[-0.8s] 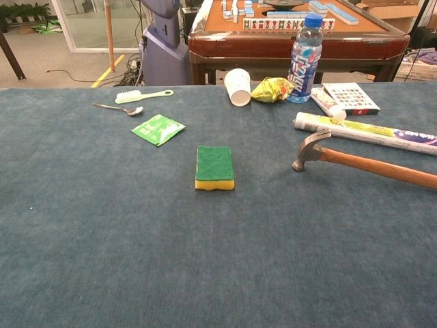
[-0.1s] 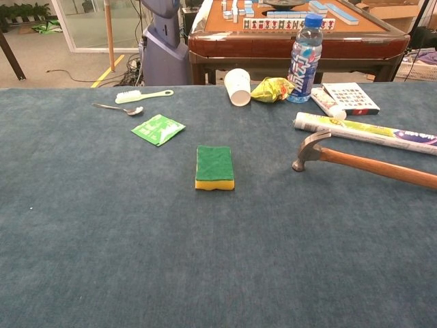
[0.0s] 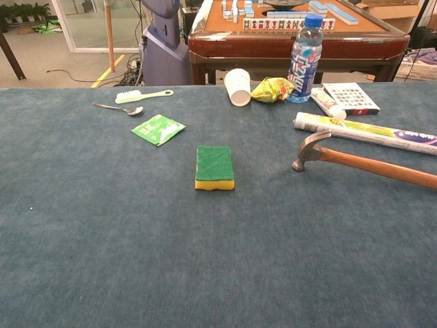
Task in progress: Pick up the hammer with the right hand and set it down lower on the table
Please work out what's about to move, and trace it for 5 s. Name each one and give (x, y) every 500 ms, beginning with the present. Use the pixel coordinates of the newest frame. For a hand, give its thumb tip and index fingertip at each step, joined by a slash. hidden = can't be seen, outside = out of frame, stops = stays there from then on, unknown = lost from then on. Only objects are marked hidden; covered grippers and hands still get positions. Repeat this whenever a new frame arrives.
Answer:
claw hammer with wooden handle: (369, 163) (369, 163) (369, 163) (369, 163) (369, 163) (369, 163) (369, 163) (369, 162) (368, 161) (358, 144) (349, 130)
right robot hand: outside (427, 161)/(402, 124) (388, 169)/(366, 137) (359, 174)/(342, 147) (351, 174)/(336, 153) (349, 171)/(335, 154) (349, 165)/(334, 155) (348, 161)/(334, 157) (346, 161)/(333, 161) (340, 149)/(328, 144) (330, 135)/(319, 128)

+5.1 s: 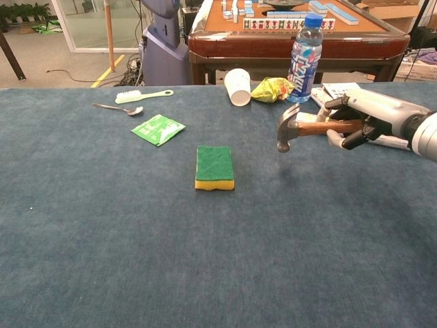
claw hammer with wooden handle: (348, 127) (340, 116) (324, 112) (301, 116) (286, 141) (290, 100) (281, 126) (281, 128) (324, 87) (336, 123) (346, 160)
right robot hand: (328, 132)/(318, 124) (321, 121)/(308, 114) (305, 117)/(292, 110) (282, 120)/(270, 113) (267, 146)/(255, 138) (270, 104)/(255, 94) (262, 131)/(250, 122) (262, 133)/(250, 124) (302, 91)/(289, 79) (316, 128)/(302, 117) (334, 144)/(318, 116)

